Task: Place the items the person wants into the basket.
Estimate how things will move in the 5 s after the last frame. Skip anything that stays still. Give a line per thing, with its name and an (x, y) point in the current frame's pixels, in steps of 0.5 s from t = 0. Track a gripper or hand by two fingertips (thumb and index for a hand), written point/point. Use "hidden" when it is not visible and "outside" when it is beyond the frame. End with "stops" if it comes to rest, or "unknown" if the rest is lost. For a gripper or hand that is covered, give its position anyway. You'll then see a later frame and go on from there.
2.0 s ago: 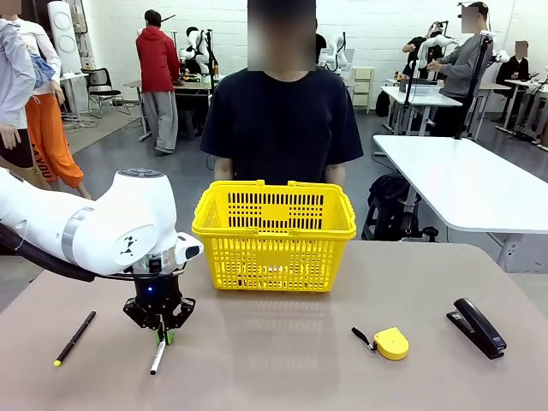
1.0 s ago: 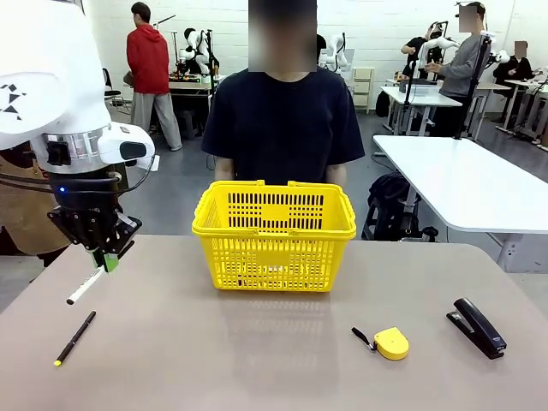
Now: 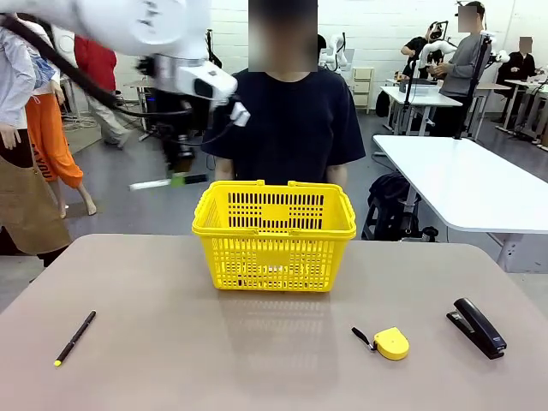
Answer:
white marker with black cap: (170, 182) (242, 189) (262, 217) (260, 235) (258, 249) (256, 263) stops
robot's left gripper: (166, 189)/(164, 185) (253, 191)/(252, 188) (266, 218)/(265, 215) (267, 233)/(261, 216) (268, 231)/(262, 216) (268, 231)/(262, 210) (218, 206)/(208, 184) (61, 243)/(51, 215) (60, 258)/(48, 229) (59, 258)/(47, 229) outside

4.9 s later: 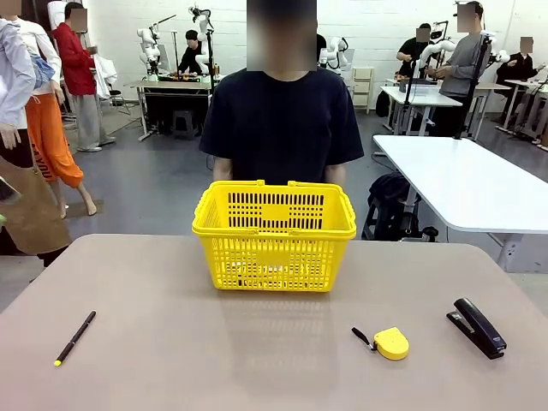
person's hand: outside outside outside outside outside (380, 237)/(390, 258) (374, 248)/(384, 275) (369, 245)/(381, 272) (367, 245)/(381, 271) (369, 247)/(380, 273) (372, 249)/(384, 275)
robot's left gripper: (5, 227)/(18, 203) outside outside stops
robot's right gripper: outside outside outside outside outside outside outside outside (492, 204)/(446, 203) (452, 261)/(411, 265) (454, 265)/(414, 270)

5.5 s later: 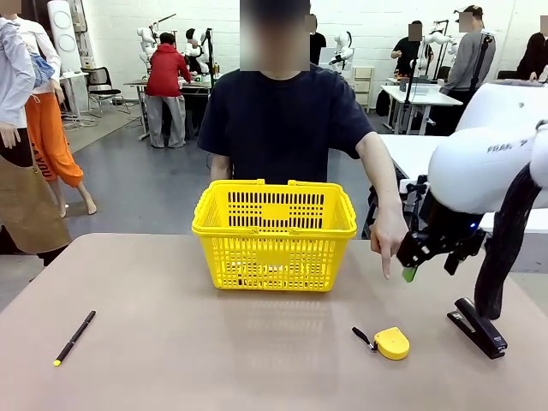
yellow tape measure: (390, 343) (390, 343) (390, 343) (391, 343) (391, 343) (395, 335) (414, 290) (433, 246) (439, 230) (409, 210) (340, 176)
person's hand: (376, 251)/(387, 277) (375, 251)/(386, 277) (367, 240)/(376, 250) outside outside outside outside outside outside outside outside
robot's right gripper: (449, 272)/(409, 277) (420, 316)/(378, 321) (410, 332)/(371, 338) (405, 330)/(366, 336) (407, 339)/(367, 346) (392, 346)/(384, 347) (402, 335)/(374, 339) (437, 253)/(401, 258) (447, 222)/(409, 228) (441, 214)/(403, 221) (338, 173)/(313, 180)

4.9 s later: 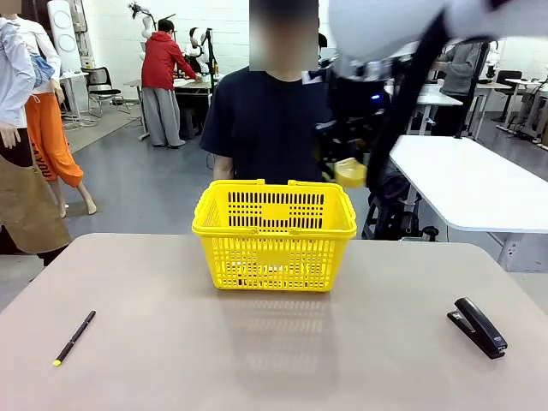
yellow tape measure: (349, 173) (304, 187) (301, 214) (300, 233) (294, 252) (288, 271) stops
robot's right gripper: (354, 172)/(327, 179) (308, 188)/(288, 193) (304, 214)/(285, 221) (310, 223)/(292, 230) (312, 219)/(290, 227) (314, 217)/(289, 226) (338, 162)/(306, 173) (510, 164)/(469, 176) (530, 234)/(498, 253) (533, 231)/(501, 250) outside

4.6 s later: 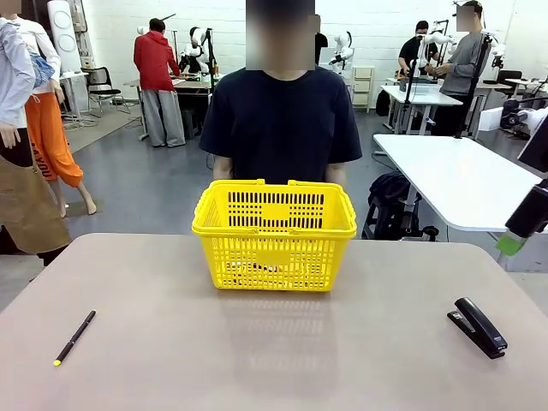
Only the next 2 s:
robot's right gripper: (532, 230)/(503, 250) outside outside outside outside

